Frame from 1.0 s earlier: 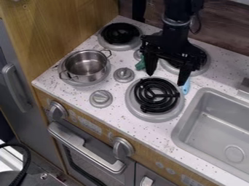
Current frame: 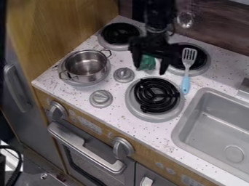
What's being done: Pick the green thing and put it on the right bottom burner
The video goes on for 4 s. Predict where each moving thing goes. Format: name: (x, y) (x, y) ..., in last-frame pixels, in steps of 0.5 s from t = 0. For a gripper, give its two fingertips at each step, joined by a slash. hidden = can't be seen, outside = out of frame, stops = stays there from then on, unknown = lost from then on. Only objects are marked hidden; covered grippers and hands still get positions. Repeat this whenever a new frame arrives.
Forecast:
green toy: (147, 61) (147, 61) (147, 61) (146, 61) (146, 61) (156, 62) (167, 79) (164, 90) (162, 83)
black robot gripper: (137, 68)/(161, 75) (140, 66)/(163, 70) (142, 65)/(165, 68) (140, 65)/(161, 67) (139, 64)/(157, 66) (150, 66)/(167, 68) (160, 83)/(177, 86) (157, 91)/(175, 95) (155, 85)/(173, 88)

